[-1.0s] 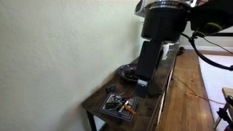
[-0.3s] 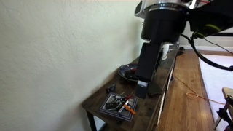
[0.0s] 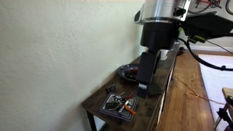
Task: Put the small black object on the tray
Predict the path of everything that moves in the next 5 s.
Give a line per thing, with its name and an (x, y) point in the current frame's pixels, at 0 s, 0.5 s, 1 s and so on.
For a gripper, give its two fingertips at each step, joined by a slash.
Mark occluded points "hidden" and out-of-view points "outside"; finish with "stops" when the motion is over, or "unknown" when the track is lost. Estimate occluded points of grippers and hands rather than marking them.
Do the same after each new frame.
black robot gripper: (142, 97)/(149, 85) (142, 91)/(147, 80) (133, 82)/(135, 74) (128, 81)/(129, 73) (124, 82)/(125, 74) (120, 82)/(121, 75) (116, 83)/(116, 76) (116, 84)/(116, 77) (117, 86)/(116, 79) (117, 89)/(112, 83) (116, 90)/(110, 85)

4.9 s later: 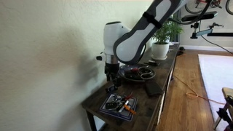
small black object: (111, 89) (111, 89) (111, 89) (111, 89) (113, 85) (118, 80) (124, 76) (130, 72) (131, 71) (130, 71) (129, 71)
black robot gripper: (116, 90)/(110, 84) (115, 90)/(110, 86) (114, 91)/(110, 88) (113, 91)/(110, 88) (115, 86)/(112, 84) (119, 81)/(117, 79) (125, 77)/(124, 75) (130, 74)/(131, 71) (131, 73)/(133, 70) (130, 74)/(133, 70) (129, 75)/(133, 70)

